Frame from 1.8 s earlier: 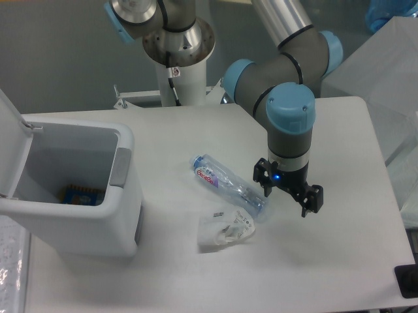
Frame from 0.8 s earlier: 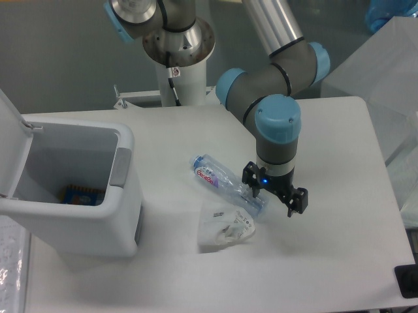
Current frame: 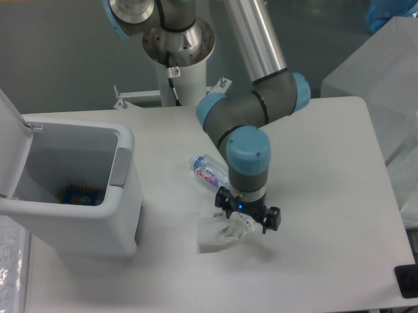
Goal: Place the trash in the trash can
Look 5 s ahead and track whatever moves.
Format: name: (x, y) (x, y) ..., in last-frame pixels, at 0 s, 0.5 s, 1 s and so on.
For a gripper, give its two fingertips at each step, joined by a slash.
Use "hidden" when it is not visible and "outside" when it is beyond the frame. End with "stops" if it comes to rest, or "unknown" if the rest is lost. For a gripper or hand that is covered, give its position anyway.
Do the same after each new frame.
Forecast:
crumpled white plastic wrapper: (225, 229) (217, 241) (219, 244) (220, 248) (205, 245) (149, 219) (93, 194) (78, 186) (84, 189) stops
gripper: (266, 230)/(232, 217) (240, 235)/(208, 222) (233, 230)/(233, 230) (235, 237)/(235, 237) (217, 226)/(217, 226) (164, 185)/(164, 185) (120, 154)/(81, 134) (117, 156)/(73, 132) (195, 181)/(148, 164) (250, 187)/(209, 180) (264, 192)/(227, 194)

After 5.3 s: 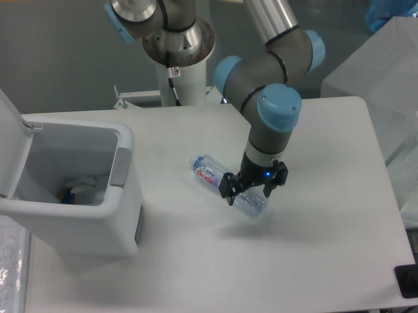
clear plastic water bottle: (231, 187) (231, 187) (229, 187) (227, 188) (227, 189) (229, 192) (236, 201) (238, 212) (214, 192) (131, 182) (74, 184)
gripper: (265, 195)/(231, 202) (267, 195)/(237, 208) (267, 199)/(238, 213) (267, 209)/(237, 222) (264, 212)/(242, 222) (265, 213)/(247, 221) (284, 222)/(261, 232) (299, 241)/(267, 249) (276, 212)/(236, 215) (167, 213)/(125, 209) (85, 216)/(44, 207)

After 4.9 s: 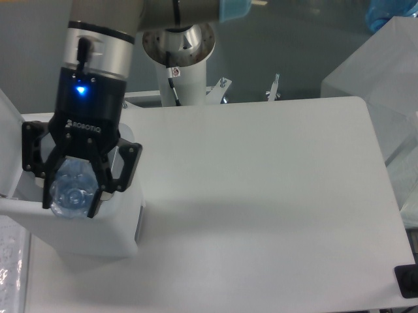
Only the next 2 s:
clear plastic water bottle: (74, 184) (67, 183) (62, 188) (57, 194) (54, 198)
gripper: (86, 217)/(46, 208) (100, 207)/(39, 190) (174, 230)/(115, 220) (279, 245)/(229, 236) (308, 221)/(265, 203)

